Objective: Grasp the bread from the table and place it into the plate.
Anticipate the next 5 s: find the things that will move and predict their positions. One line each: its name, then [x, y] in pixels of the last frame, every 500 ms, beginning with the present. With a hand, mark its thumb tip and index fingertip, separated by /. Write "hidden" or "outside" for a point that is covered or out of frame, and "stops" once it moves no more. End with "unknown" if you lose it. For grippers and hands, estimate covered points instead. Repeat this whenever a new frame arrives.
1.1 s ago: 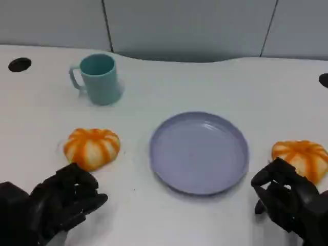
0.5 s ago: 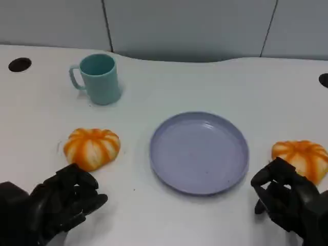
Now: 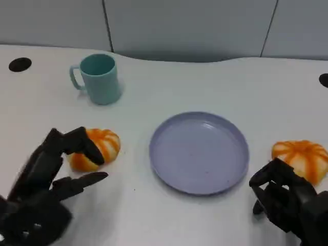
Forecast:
orange striped bread roll: [92, 149] [92, 149] [92, 149] [92, 149] [93, 149] [101, 140] [129, 114] [170, 116] [189, 130] [184, 152] [184, 154]
left robot hand: [107, 175]/[101, 162] [85, 169]/[99, 129] [88, 166]/[104, 123] [93, 167]/[108, 134] [97, 166]/[106, 138] [108, 157]/[111, 131] [136, 132]/[135, 103] [168, 136]/[178, 110] [182, 145]/[204, 119] [184, 146]/[212, 103] [173, 141]/[193, 87]
right robot hand: [253, 188]/[251, 183] [248, 187]/[246, 183] [248, 188]/[246, 183] [249, 189]/[247, 185] [249, 190]/[247, 186] [248, 191]/[246, 186] [245, 190]/[243, 186] [241, 189]/[239, 185] [236, 189]/[235, 185] stops

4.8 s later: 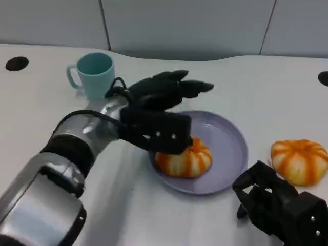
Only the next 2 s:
left robot hand: [192, 142]/[213, 86] [145, 139]/[164, 87] [118, 147]/[120, 131] [109, 187]/[107, 170] [107, 201]/[101, 188]
right robot hand: [236, 190]/[234, 186] [238, 190]/[236, 186] [240, 191]/[238, 186] [241, 191]/[239, 187] [246, 190]/[244, 186]

